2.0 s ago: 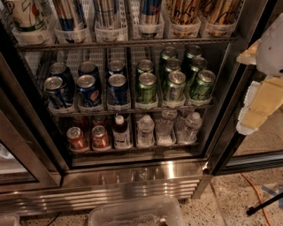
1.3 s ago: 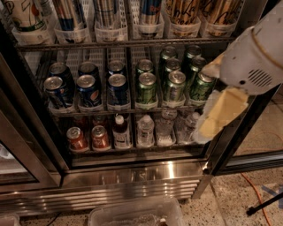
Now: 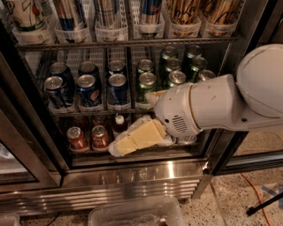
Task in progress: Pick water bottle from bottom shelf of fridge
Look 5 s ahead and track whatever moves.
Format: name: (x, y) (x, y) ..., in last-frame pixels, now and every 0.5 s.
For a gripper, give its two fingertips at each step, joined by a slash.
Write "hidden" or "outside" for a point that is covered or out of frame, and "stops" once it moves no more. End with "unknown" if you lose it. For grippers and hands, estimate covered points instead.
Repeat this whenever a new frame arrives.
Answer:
robot gripper: (111, 152)/(146, 96) (115, 152)/(151, 97) (124, 151)/(164, 99) (134, 150)/(177, 103) (142, 151)/(186, 109) (146, 153)/(191, 114) (148, 157)/(194, 120) (152, 163)/(198, 129) (156, 168)/(203, 138) (156, 173)/(200, 145) (155, 177)/(198, 154)

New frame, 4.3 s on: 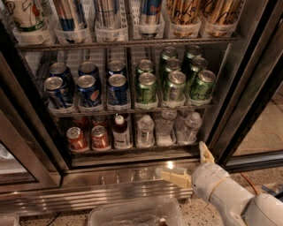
robot gripper: (156, 171)/(201, 143) (155, 176)/(199, 151) (157, 176)/(199, 154) (159, 175)/(201, 154) (161, 173)/(203, 154) (164, 172)/(205, 154) (165, 170)/(207, 154) (167, 169)/(208, 153) (168, 169)/(208, 151) (169, 169)/(209, 149) (169, 168)/(208, 148)

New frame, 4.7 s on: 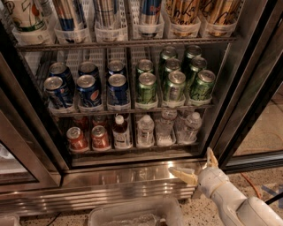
robot gripper: (169, 169)/(209, 149) (168, 167)/(208, 147) (170, 163)/(205, 146) (173, 159)/(201, 146) (173, 155)/(199, 143) (173, 151)/(198, 140) (172, 147)/(197, 137) (172, 143)/(197, 135) (176, 140)/(201, 135) (175, 138)/(201, 133) (175, 136)/(200, 132)

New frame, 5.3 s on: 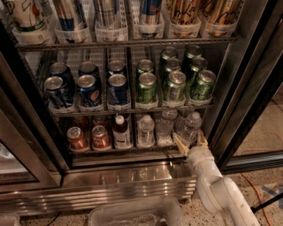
clear water bottle: (190, 128) (189, 128) (188, 128) (189, 128) (189, 128) (190, 129) (191, 129) (191, 128) (191, 127) (191, 129) (187, 135)
robot gripper: (174, 135)/(200, 131) (176, 132)/(199, 129) (177, 129)/(198, 127) (178, 130)/(198, 127) (178, 130)/(198, 127) (178, 131)/(199, 128) (179, 130)/(200, 128) (179, 130)/(201, 126) (180, 130)/(202, 124) (180, 135)/(201, 125) (178, 143)/(197, 130)

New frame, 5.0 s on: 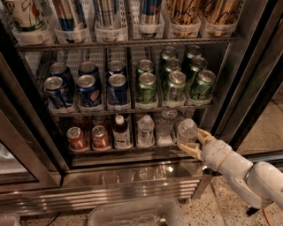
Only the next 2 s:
clear water bottle: (187, 135) (186, 139) (186, 141) stops
robot gripper: (178, 143)/(197, 130) (178, 149)/(196, 133) (177, 152)/(196, 135) stops

